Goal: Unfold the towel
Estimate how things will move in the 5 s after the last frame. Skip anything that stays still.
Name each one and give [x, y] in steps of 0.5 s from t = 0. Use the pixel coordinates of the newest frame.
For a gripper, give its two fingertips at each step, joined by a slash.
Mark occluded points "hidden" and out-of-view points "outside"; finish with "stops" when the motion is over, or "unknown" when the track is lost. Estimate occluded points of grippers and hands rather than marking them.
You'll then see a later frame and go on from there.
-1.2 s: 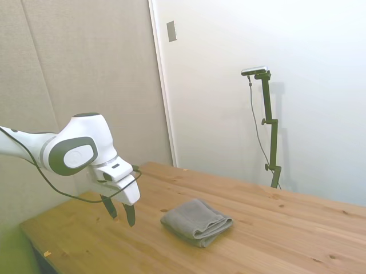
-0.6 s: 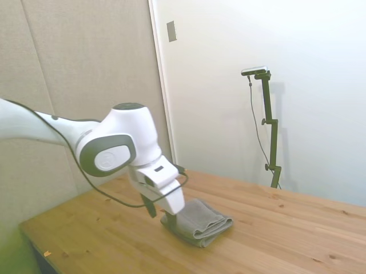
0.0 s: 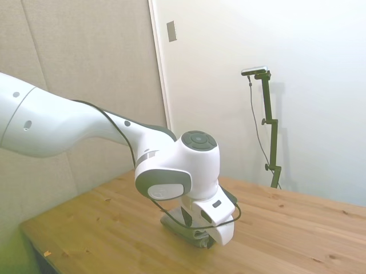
gray towel: [196, 222] [196, 222] [196, 222] [196, 222] [196, 221] [193, 218] [187, 213] [183, 209] [179, 210] [176, 213] [177, 217]
gripper: [209, 246]/[191, 226] [210, 244]/[192, 225] [206, 240]/[190, 225] [201, 235]/[195, 229] [189, 217]/[189, 217] [173, 196]/[173, 196] [160, 184]/[160, 184] [149, 180]/[149, 180] [140, 185]/[140, 185] [137, 187]/[137, 187] [149, 194]/[142, 192]

